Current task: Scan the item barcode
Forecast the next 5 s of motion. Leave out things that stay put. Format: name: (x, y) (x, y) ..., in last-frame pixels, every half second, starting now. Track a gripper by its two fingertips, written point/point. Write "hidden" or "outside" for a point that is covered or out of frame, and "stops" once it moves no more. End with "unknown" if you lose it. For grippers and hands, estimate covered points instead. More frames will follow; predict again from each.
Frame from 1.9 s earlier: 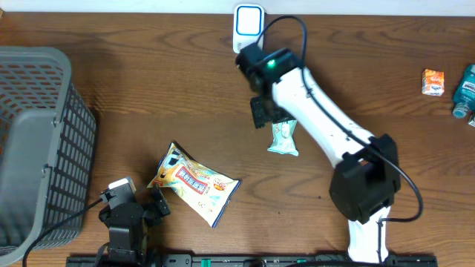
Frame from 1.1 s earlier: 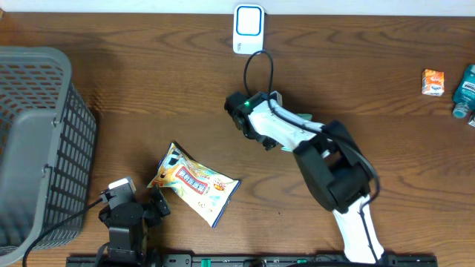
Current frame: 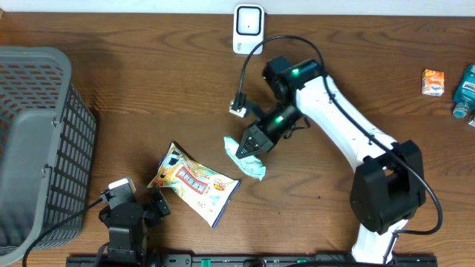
small mint-green packet: (244, 158) (237, 167) (238, 166) (247, 115) (226, 63) (227, 18) hidden (340, 49) (387, 81) (433, 113) (433, 113)
robot's right gripper: (238, 155)/(238, 155) (232, 159)/(232, 159) (233, 158)/(233, 158) (247, 112)/(247, 112) (221, 69)/(221, 69) (229, 20)/(229, 20) (248, 9)/(248, 9) (358, 41)/(358, 41) (434, 96)/(438, 98) (388, 77)/(418, 93) (278, 93)/(299, 85)

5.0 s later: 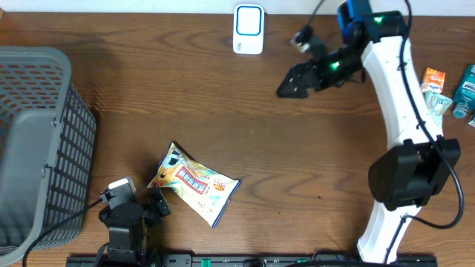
yellow and white snack bag: (195, 184) (195, 184) (195, 183) (201, 173) (237, 143) (237, 144) stops
robot's right gripper: (278, 93)/(299, 85) (228, 177)/(230, 155) (206, 208)/(212, 176) (213, 184)/(216, 177) (247, 152)/(266, 132) (237, 130)/(237, 130) (220, 158)/(243, 137) (221, 120)/(223, 119) (210, 148)/(233, 128) (230, 130)/(243, 121) (238, 162)/(266, 145)

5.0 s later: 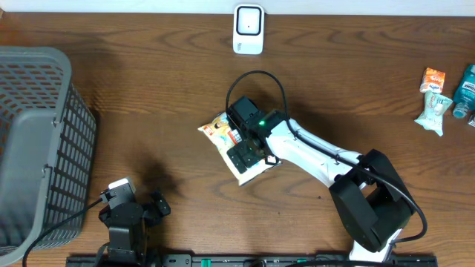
yellow and white snack bag: (238, 147) (238, 145) (246, 140) (247, 149) (237, 156) (240, 152) (260, 141) (268, 139) (245, 67) (240, 32) (233, 9)
robot's right gripper: (238, 162)/(266, 145) (212, 152)/(239, 128) (231, 157)/(244, 142) (245, 159)/(245, 159) (236, 164)/(236, 164) (237, 155)/(237, 155) (259, 143)/(259, 143) (266, 146)/(266, 146) (248, 73)/(248, 73) (239, 36)/(239, 36) (234, 7)/(234, 7)

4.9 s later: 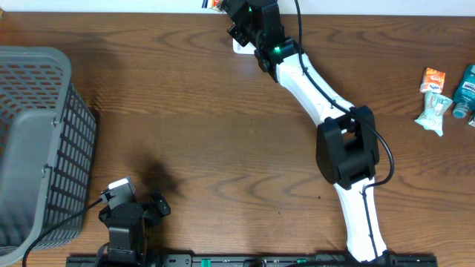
yellow and white snack bag: (232, 6) (240, 23) (361, 28) (392, 50) (401, 76) stops
robot's right gripper: (234, 8)/(234, 8) (243, 26)/(243, 26) (368, 16)/(368, 16) (396, 67)/(412, 68) (382, 12)/(428, 15) (385, 2)/outside (386, 21)/(448, 15) (386, 51)/(448, 45) (393, 103)/(454, 102) (369, 136)/(418, 138) (359, 144)/(403, 146)

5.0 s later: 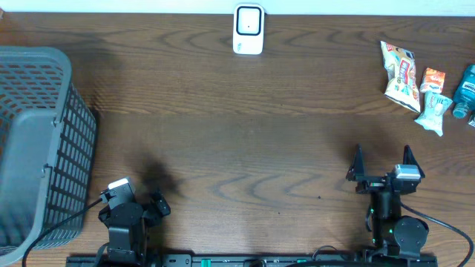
robot's left gripper: (119, 200)/(154, 187) (119, 200)/(154, 187) (119, 200)/(154, 187) (116, 172)/(152, 160) (124, 153)/(163, 151) (125, 152)/(165, 152) (120, 153)/(160, 151) stops

